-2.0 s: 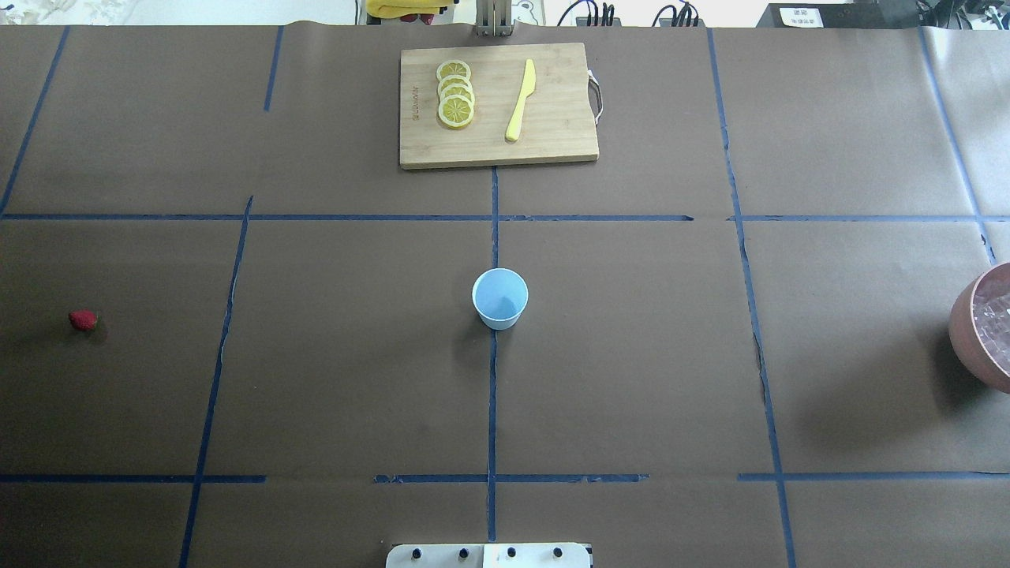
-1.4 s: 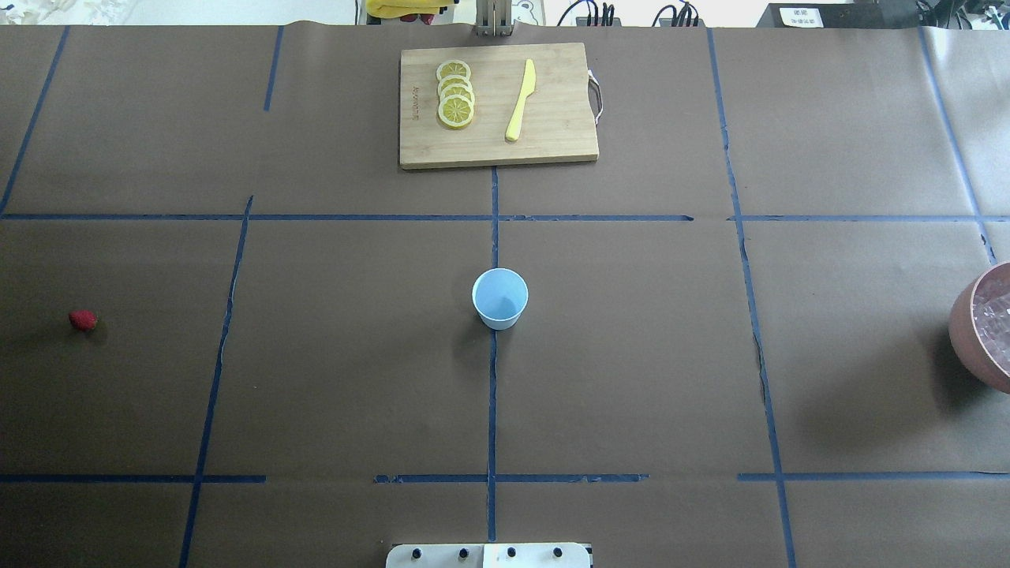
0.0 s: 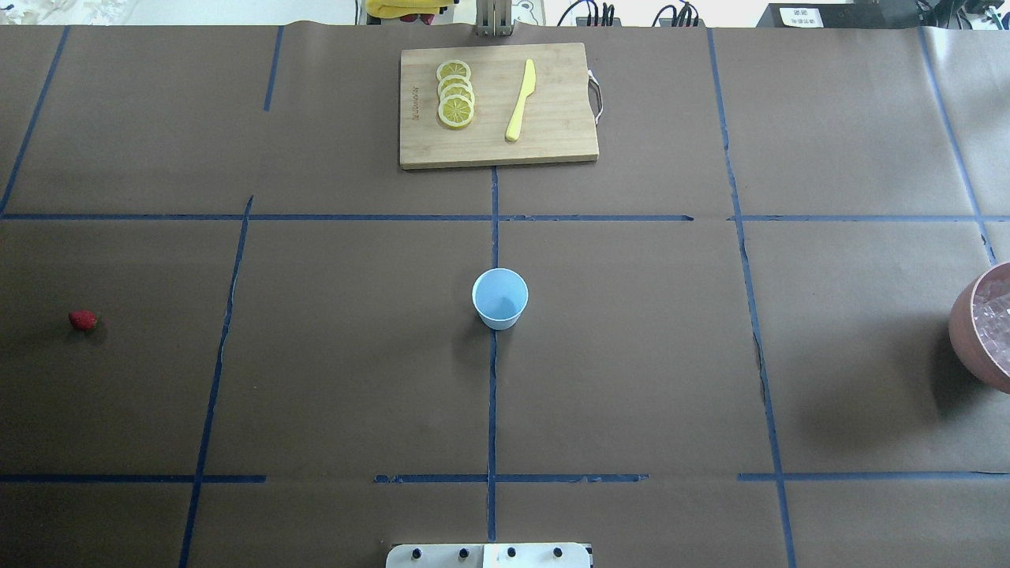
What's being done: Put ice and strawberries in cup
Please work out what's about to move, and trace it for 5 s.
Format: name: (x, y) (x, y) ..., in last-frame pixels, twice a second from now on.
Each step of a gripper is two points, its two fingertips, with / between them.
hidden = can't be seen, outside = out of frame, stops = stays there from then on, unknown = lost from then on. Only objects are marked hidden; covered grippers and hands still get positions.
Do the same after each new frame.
clear ice cube: hidden hidden hidden hidden hidden hidden hidden hidden (958, 298) (811, 262) (603, 246)
right gripper: outside outside (1005, 327)/(1005, 336) (1004, 327)/(1003, 338) (1002, 328)/(1000, 341) (1000, 329)/(997, 345) (1006, 331)/(1003, 347) (996, 324)/(998, 339) (950, 294)/(973, 309) (796, 254)/(819, 270) (590, 238)/(612, 260)

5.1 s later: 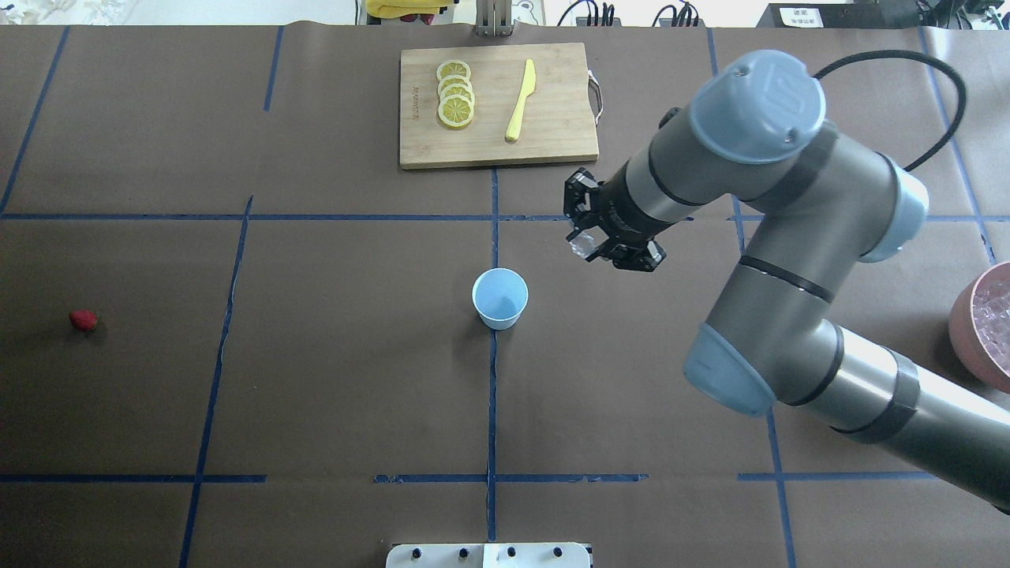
clear ice cube: (582, 245) (526, 271) (505, 299) (499, 306) stops
right gripper: (570, 237)/(592, 259) (514, 261)/(537, 282) (494, 281)/(523, 304) (496, 267)/(532, 301) (646, 230)/(682, 265) (830, 242)/(871, 273) (945, 257)/(991, 286) outside outside outside outside

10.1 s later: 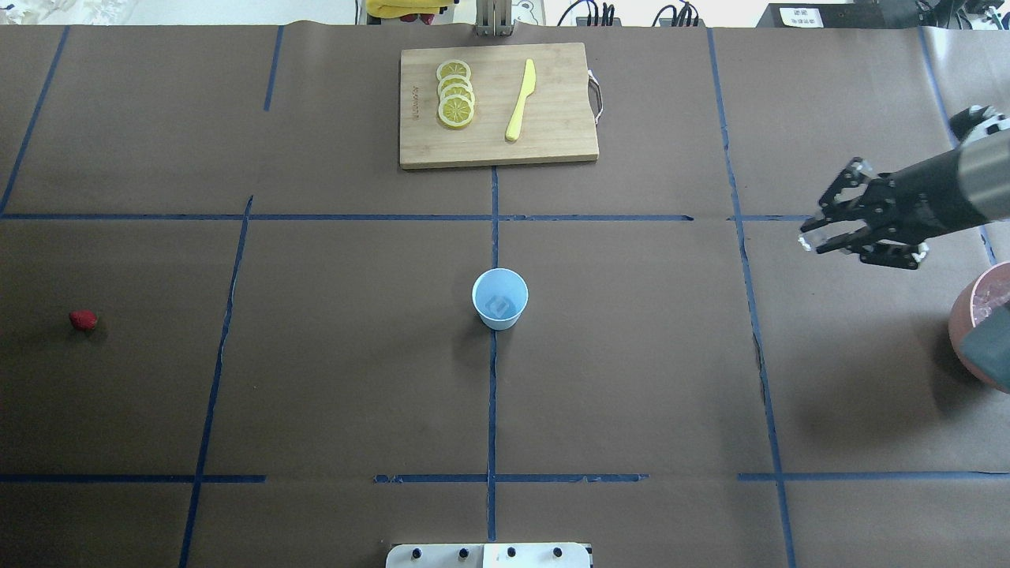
clear ice cube: (811, 241) (665, 261) (571, 271) (503, 287) (505, 305) stops
right gripper: (802, 230)/(817, 251) (655, 251)/(673, 272) (563, 261)/(581, 281) (491, 262)/(517, 294) (523, 242)/(570, 296) (693, 230)/(753, 272) outside outside outside outside (1004, 325)/(1008, 334)

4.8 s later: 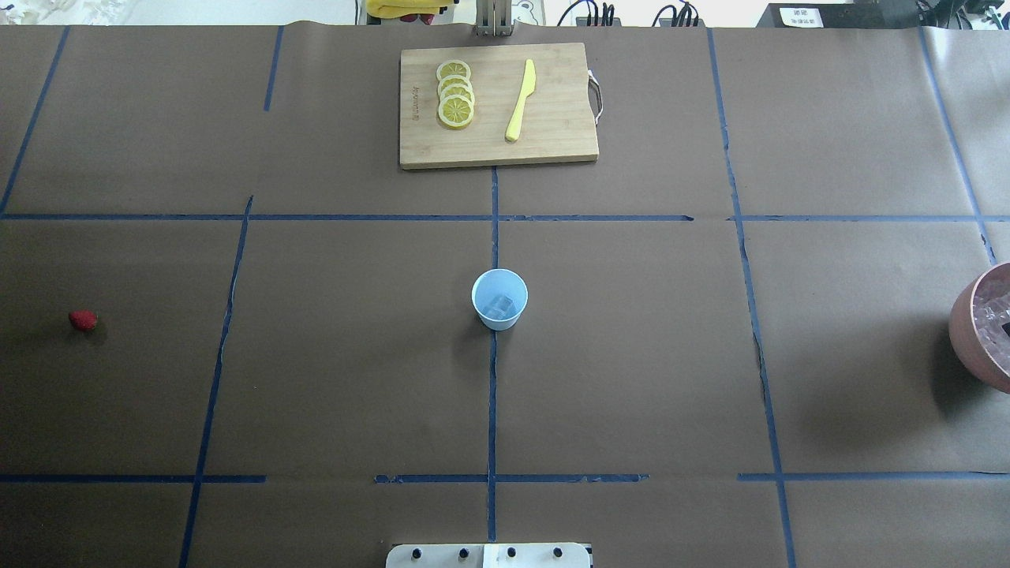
right gripper: (1004, 325)/(1008, 334) outside outside outside outside outside (579, 280)/(597, 292) (497, 309)/(515, 320) (482, 308)/(499, 320) (478, 297)/(505, 314) (475, 281)/(518, 305)

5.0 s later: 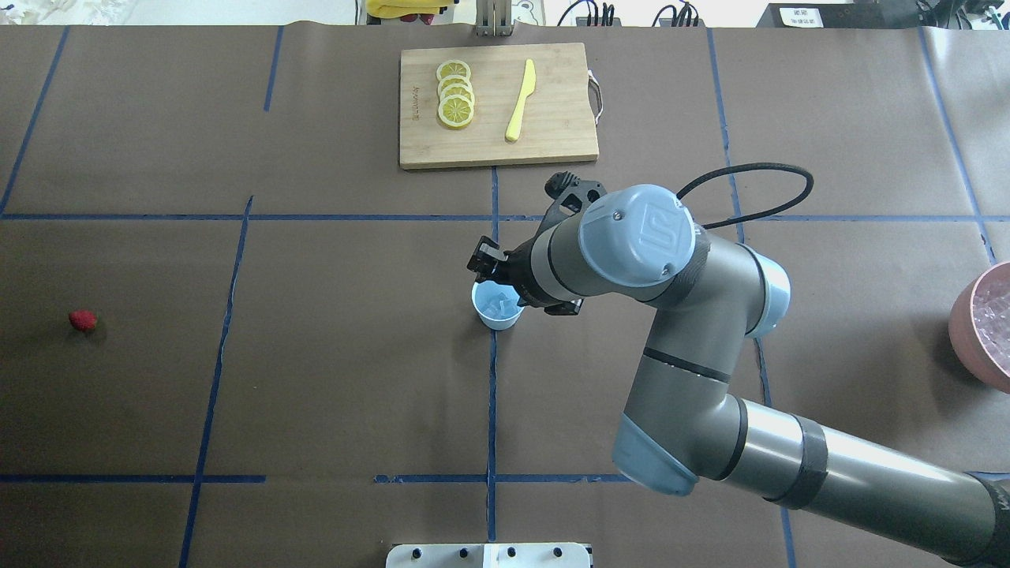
red strawberry: (82, 320) (82, 320) (82, 320) (82, 320) hidden hidden hidden hidden hidden (454, 281) (485, 290)
right gripper: (475, 279)/(519, 305) (585, 229)/(642, 271) (626, 221)/(685, 264) (635, 221)/(694, 263) (636, 221)/(694, 263) (637, 220)/(695, 263) (641, 217)/(699, 260) (652, 216)/(710, 258) (682, 221)/(741, 260) (712, 226)/(772, 262) (712, 226)/(772, 262)
left gripper: outside outside (74, 305)/(13, 303) (97, 317)/(37, 316) (108, 329)/(59, 327) (100, 328)/(70, 326) (100, 318)/(73, 316) (144, 307)/(119, 306) (307, 293)/(281, 292) (466, 279)/(441, 280) (498, 288)/(472, 290)

